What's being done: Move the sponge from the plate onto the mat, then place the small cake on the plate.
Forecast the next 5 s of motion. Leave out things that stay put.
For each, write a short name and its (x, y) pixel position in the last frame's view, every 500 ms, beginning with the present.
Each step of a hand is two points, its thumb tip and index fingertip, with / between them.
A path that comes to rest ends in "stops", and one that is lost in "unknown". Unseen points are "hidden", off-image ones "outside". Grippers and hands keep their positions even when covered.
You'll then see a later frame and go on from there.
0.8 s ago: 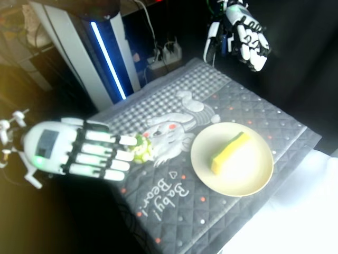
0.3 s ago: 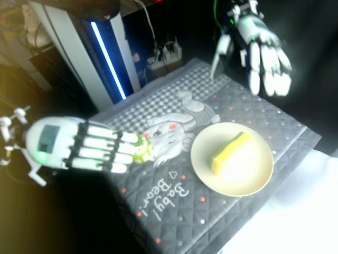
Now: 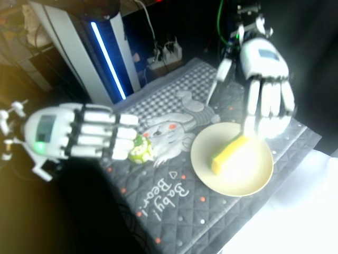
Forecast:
yellow and green sponge: (231, 153) (231, 153) (229, 134) (214, 111) (200, 88) (193, 94) (193, 94) (190, 91) (187, 89) stops
small green and white cake: (140, 149) (140, 149) (140, 149) (140, 149) (140, 149) (140, 149) hidden hidden hidden (224, 156) (224, 156)
left robot hand: (113, 113)/(138, 121) (118, 118)/(142, 120) (119, 121)/(142, 122) (129, 125)/(151, 126) (139, 129)/(159, 131) (145, 134)/(167, 136) (139, 140)/(154, 147) (180, 140)/(195, 143) (222, 140)/(236, 139) (232, 132)/(265, 128) (180, 130)/(209, 130)
right robot hand: (207, 105)/(247, 137) (217, 133)/(246, 160) (229, 117)/(250, 138) (216, 96)/(231, 116) (203, 74)/(211, 94) (187, 75)/(211, 96) (189, 76)/(213, 94) (188, 77)/(211, 96) (187, 78)/(209, 97) (187, 79)/(204, 98) (196, 73)/(217, 86)

